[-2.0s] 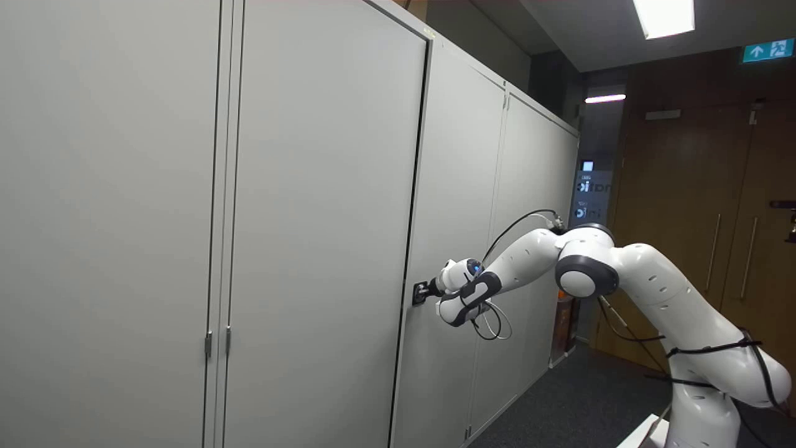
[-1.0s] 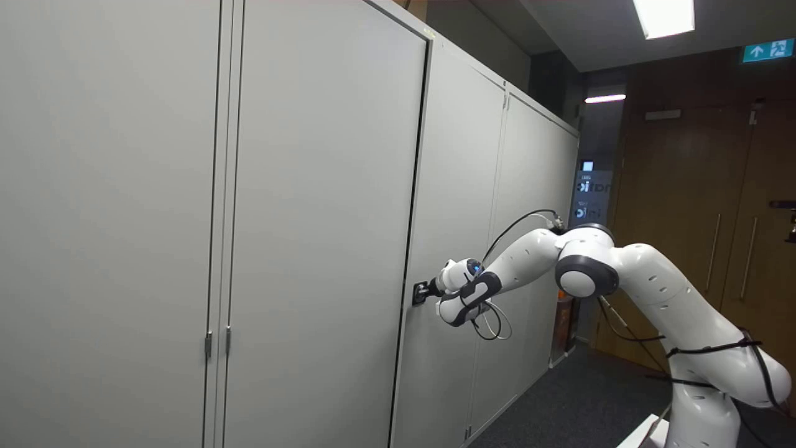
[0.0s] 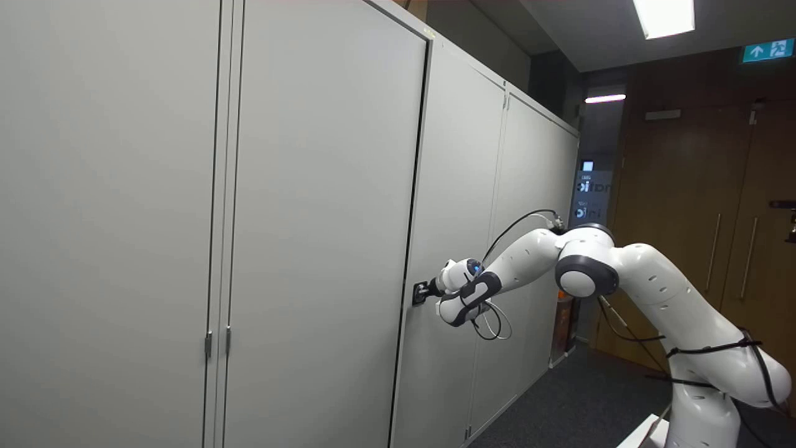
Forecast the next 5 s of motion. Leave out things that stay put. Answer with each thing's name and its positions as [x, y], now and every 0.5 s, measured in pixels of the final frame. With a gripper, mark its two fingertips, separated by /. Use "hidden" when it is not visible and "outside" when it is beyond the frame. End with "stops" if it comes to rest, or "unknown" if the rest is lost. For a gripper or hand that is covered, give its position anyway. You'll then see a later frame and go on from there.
gripper: [424, 295]/[417, 296] [423, 295]/[417, 296] [423, 295]/[417, 296] [424, 295]/[417, 296] [425, 295]/[419, 296] [427, 296]/[421, 297] [429, 296]/[422, 297] [430, 296]/[423, 298] [431, 296]/[424, 298] [431, 270]/[425, 271] [439, 262]/[433, 262]

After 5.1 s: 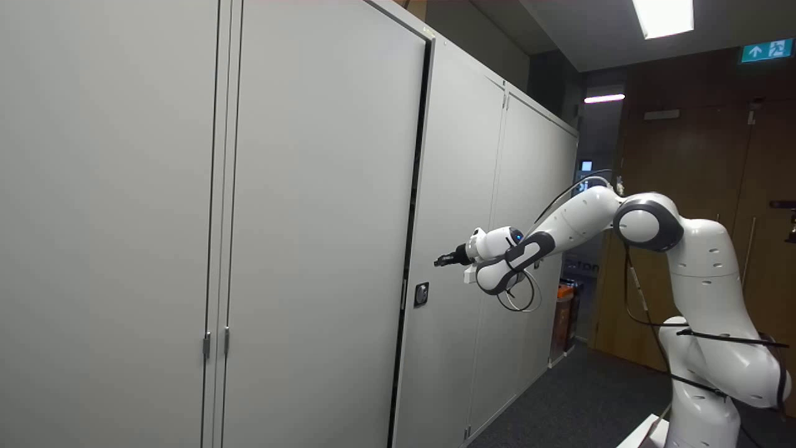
gripper: [441, 263]/[435, 264] [450, 277]/[445, 277] [449, 284]/[438, 287] [438, 283]/[422, 288] [434, 283]/[414, 287] [432, 283]/[411, 287] [432, 281]/[410, 284] [431, 283]/[408, 284] [427, 282]/[404, 281] stops

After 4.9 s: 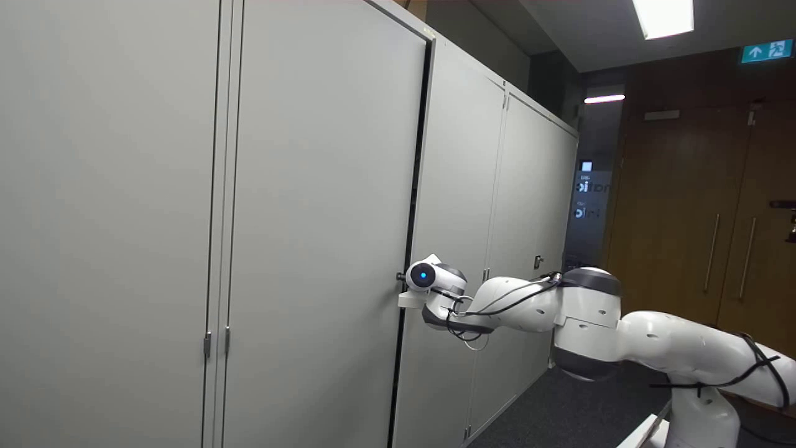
gripper: [426, 279]/[403, 277] [426, 279]/[404, 277] [427, 281]/[405, 278] [429, 281]/[407, 279] [431, 281]/[409, 280] [432, 282]/[410, 281] [434, 283]/[412, 282] [437, 284]/[414, 283] stops

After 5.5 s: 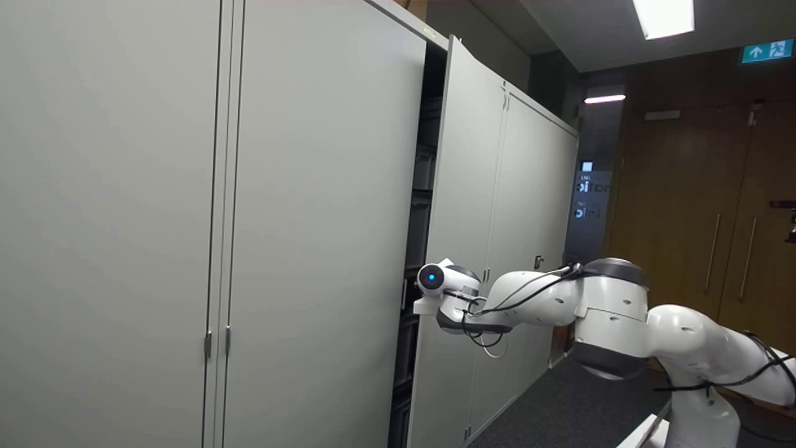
light grey cabinet door: [456, 259] [459, 259] [461, 259] [463, 259] [465, 260] [467, 260] [470, 260] stops
gripper: [446, 287]/[423, 286] [450, 289]/[427, 287] [453, 290]/[430, 288] [457, 290]/[434, 288] [462, 290]/[438, 289] [467, 290]/[443, 288] [472, 289]/[448, 288] [475, 289]/[451, 289] [477, 290]/[453, 289] stops

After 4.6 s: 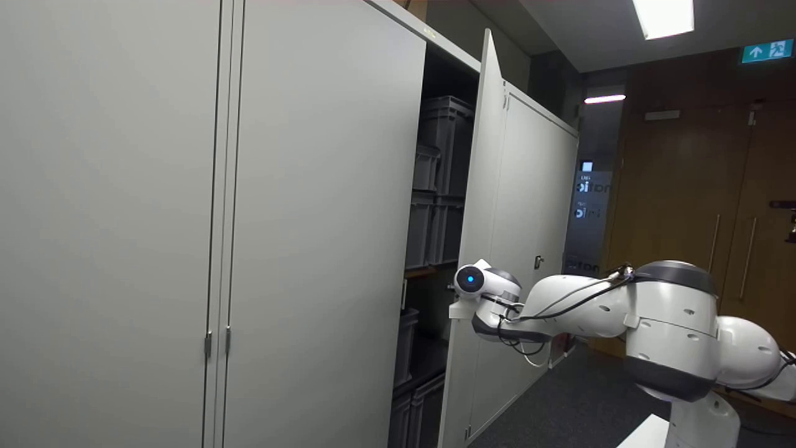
light grey cabinet door: [474, 261] [475, 261] [478, 261] [480, 262] [481, 263] [483, 263] [485, 263] [487, 263] stops
gripper: [479, 290]/[454, 289] [482, 291]/[457, 290] [486, 292]/[462, 290] [490, 292]/[466, 290] [494, 293]/[469, 291] [497, 293]/[472, 291] [500, 294]/[475, 292] [504, 295]/[478, 293] [508, 295]/[482, 293] [511, 296]/[485, 294] [514, 297]/[488, 294]

